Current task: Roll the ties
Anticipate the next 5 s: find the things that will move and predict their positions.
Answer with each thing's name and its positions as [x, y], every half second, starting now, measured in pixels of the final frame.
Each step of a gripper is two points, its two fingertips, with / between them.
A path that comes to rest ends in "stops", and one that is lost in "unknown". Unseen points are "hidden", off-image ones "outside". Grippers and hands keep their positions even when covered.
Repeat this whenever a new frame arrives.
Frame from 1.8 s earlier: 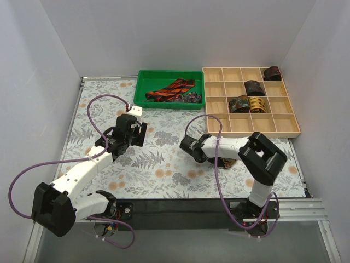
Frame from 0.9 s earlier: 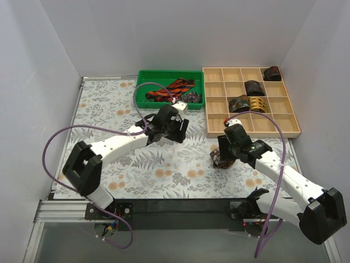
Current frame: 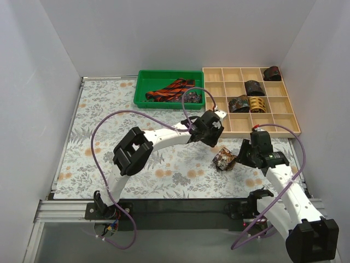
robot's left gripper: [216, 142]/[221, 141] [217, 150]/[221, 149] [221, 154]/[224, 153] [213, 150]/[218, 149] [200, 149]/[207, 146] [213, 171]/[222, 170] [212, 171]/[220, 172] [210, 164]/[216, 164] [207, 155]/[213, 154] [199, 154]/[206, 152] [209, 153]/[215, 150]
robot's right gripper: [237, 159]/[243, 161] [236, 167]/[241, 170] [229, 162]/[233, 164] [231, 162]/[237, 165] [228, 145]/[242, 147] [224, 144]/[236, 147] [222, 144]/[234, 147] [220, 149]/[231, 153] [220, 155]/[229, 160] [223, 149]/[236, 154] [222, 152]/[234, 155]

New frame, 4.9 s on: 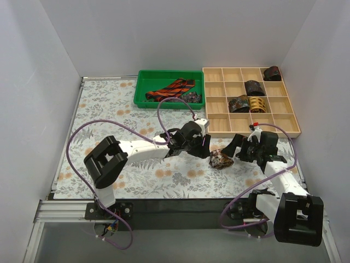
rolled brown floral tie: [221, 159] [221, 159] [221, 159] [221, 159] [220, 158] [219, 124] [219, 98] [218, 100] [217, 103] stops
robot's left gripper: [206, 153]/[213, 150] [211, 158]/[217, 155] [211, 159]/[216, 156] [212, 159]/[216, 157] [208, 157]/[213, 154] [154, 114]/[165, 106] [120, 132]/[135, 123] [119, 132]/[134, 124] [119, 132]/[134, 124] [119, 132]/[134, 123] [116, 129]/[131, 120]
robot's right gripper: [223, 151]/[235, 154] [220, 154]/[230, 156] [219, 155]/[227, 157] [220, 157]/[224, 159] [220, 156]/[222, 156] [225, 111]/[228, 112] [218, 96]/[220, 97] [214, 104]/[216, 104] [214, 105]/[218, 106] [215, 100]/[225, 101] [231, 88]/[249, 88]

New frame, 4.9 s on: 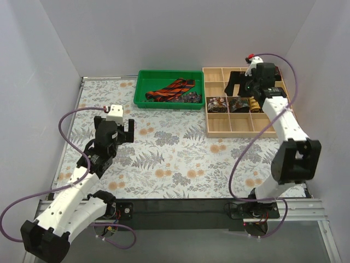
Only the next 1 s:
robot's left gripper: [116, 130]/[132, 121] [96, 119]/[110, 108] [66, 136]/[78, 126]
robot's right gripper: [227, 90]/[244, 90] [261, 106]/[287, 106] [268, 127]/[295, 128]

